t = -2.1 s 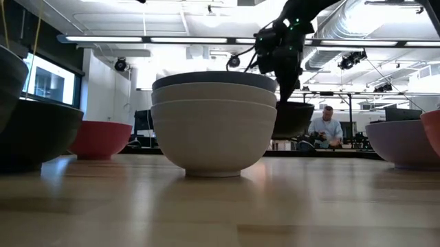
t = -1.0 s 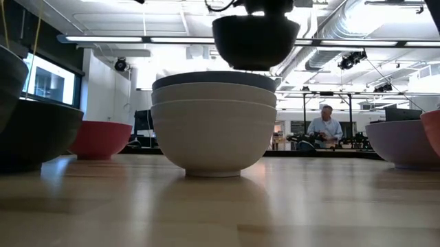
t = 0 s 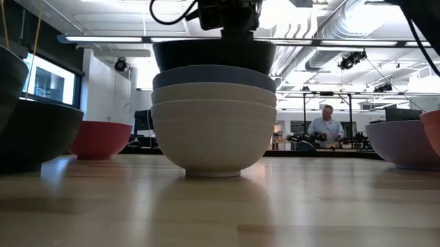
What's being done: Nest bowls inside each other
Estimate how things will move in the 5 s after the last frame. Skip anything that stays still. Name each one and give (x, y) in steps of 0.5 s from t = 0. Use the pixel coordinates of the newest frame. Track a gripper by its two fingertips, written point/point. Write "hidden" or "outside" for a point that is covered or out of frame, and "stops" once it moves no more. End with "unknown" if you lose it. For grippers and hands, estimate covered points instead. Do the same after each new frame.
black bowl: (214, 77) (213, 85) (212, 93) (213, 93) (215, 84) (211, 87) (208, 90) stops
robot's left gripper: outside outside outside outside outside outside outside (109, 25)/(107, 24) (110, 77)/(109, 78) (110, 100)/(110, 99) (105, 116)/(106, 114)
robot's right gripper: (226, 52)/(226, 52) (226, 76)/(226, 76) (225, 81)/(225, 81) (223, 83)/(223, 83) (228, 94)/(228, 94) (222, 85)/(222, 85) (220, 88)/(223, 96) (223, 55)/(225, 62) (238, 18)/(237, 25) (249, 22)/(249, 27) (248, 23)/(248, 28)

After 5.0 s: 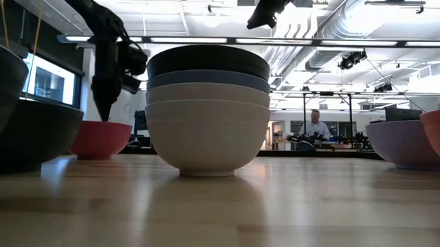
red bowl: (97, 140) (97, 140) (97, 140) (97, 140) (97, 140) (101, 139) (114, 124) (134, 87) (156, 48) (173, 25) (183, 27)
robot's left gripper: (105, 116)/(106, 114) (105, 120)/(105, 118) (105, 120)/(106, 117) (107, 119)/(107, 117) (105, 125)/(106, 123) (106, 124)/(106, 124) (111, 111)/(111, 111) (134, 82)/(134, 82) (159, 47)/(159, 47) (194, 30)/(194, 30) (203, 39)/(203, 39)
robot's right gripper: (248, 23)/(248, 28) (248, 23)/(248, 28) (248, 23)/(248, 28) (248, 23)/(248, 28) (250, 24)/(250, 29) (250, 24)/(250, 29) (250, 26)/(250, 30) (259, 37)/(259, 40) (267, 46)/(269, 48) (266, 54)/(268, 57) (263, 60)/(265, 62)

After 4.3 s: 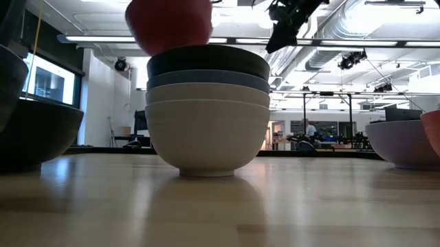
red bowl: (169, 25) (179, 27) (188, 28) (198, 30) (204, 36) (208, 53) (210, 64) (212, 72) stops
robot's left gripper: (179, 33)/(179, 33) (202, 38)/(202, 38) (211, 32)/(211, 32) (216, 47)/(216, 46) (223, 51)/(223, 51) (227, 68)/(227, 68) (228, 85)/(226, 82) (227, 85)/(223, 78) (213, 14)/(208, 6) outside outside
robot's right gripper: (267, 50)/(269, 53) (264, 60)/(266, 62) (262, 59)/(264, 62) (263, 60)/(265, 62) (264, 60)/(265, 62) (264, 60)/(266, 62) (264, 60)/(266, 63) (264, 60)/(266, 63) (269, 63)/(271, 66) (300, 73)/(305, 75) (291, 67)/(293, 69)

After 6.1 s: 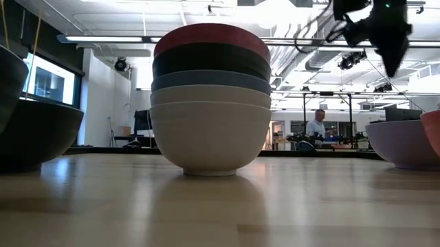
purple bowl: (415, 145) (415, 145) (415, 145) (415, 145) (415, 145) (415, 145) (415, 145) (388, 134) (362, 123) (336, 113) (322, 69)
robot's right gripper: (389, 76)/(391, 78) (401, 106)/(401, 107) (392, 110)/(392, 111) (392, 116)/(390, 117) (387, 116)/(385, 117) (389, 124)/(386, 125) (386, 132)/(384, 133) (385, 135)/(385, 135) (371, 131)/(371, 131) (338, 108)/(338, 108) (334, 75)/(334, 75)

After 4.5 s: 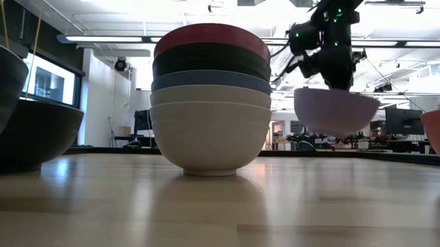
black bowl: (212, 89) (212, 89) (212, 89) (212, 89) (212, 89) (212, 89) (212, 89) (218, 89) (225, 89) (228, 89) (231, 90)
red bowl: (212, 72) (212, 72) (212, 72) (212, 72) (212, 72) (212, 72) (212, 72) (218, 73) (225, 73) (229, 74) (231, 74)
purple bowl: (336, 113) (322, 69) (265, 35) (253, 29) (240, 23) (228, 22) (222, 28) (225, 36) (231, 44) (233, 49) (234, 53)
blue-gray bowl: (211, 109) (211, 109) (211, 109) (211, 109) (211, 109) (211, 109) (211, 109) (217, 109) (225, 110) (228, 110) (230, 110)
beige bowl: (210, 123) (210, 123) (210, 123) (210, 123) (210, 123) (210, 123) (210, 123) (217, 123) (225, 123) (228, 124) (230, 124)
beige bowl: (210, 138) (210, 138) (210, 138) (210, 138) (210, 138) (210, 138) (210, 138) (216, 138) (224, 139) (227, 139) (230, 139)
robot's left gripper: outside outside (105, 19)/(99, 16) (95, 38)/(90, 37) (101, 35)/(96, 33) stops
robot's right gripper: (338, 108)/(338, 108) (334, 75)/(334, 75) (282, 55)/(282, 55) (267, 39)/(267, 39) (265, 49)/(265, 49) (254, 51)/(254, 51) (247, 59)/(247, 59) (253, 65)/(253, 65) (259, 68)/(259, 68) (263, 75)/(263, 75) (263, 76)/(263, 76)

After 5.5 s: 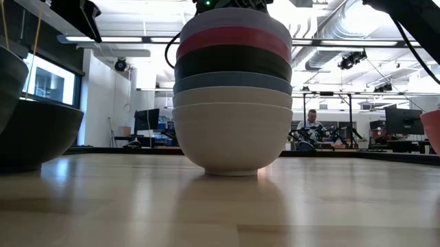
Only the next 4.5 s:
purple bowl: (235, 58) (235, 58) (236, 60) (237, 60) (238, 62) (239, 64) stops
robot's left gripper: (101, 34)/(95, 30) (101, 33)/(94, 29) (95, 36)/(89, 32) (92, 53)/(85, 51) (99, 51)/(93, 48) (98, 53)/(90, 48) (70, 66)/(61, 57) (66, 71)/(57, 61) (65, 90)/(55, 82) (61, 103)/(50, 98)
robot's right gripper: (263, 76)/(263, 76) (264, 76)/(264, 76) (264, 77)/(264, 77) (268, 80)/(268, 80) (253, 66)/(258, 72) (236, 44)/(238, 51) (223, 15)/(221, 21) (204, 15)/(202, 18) outside outside

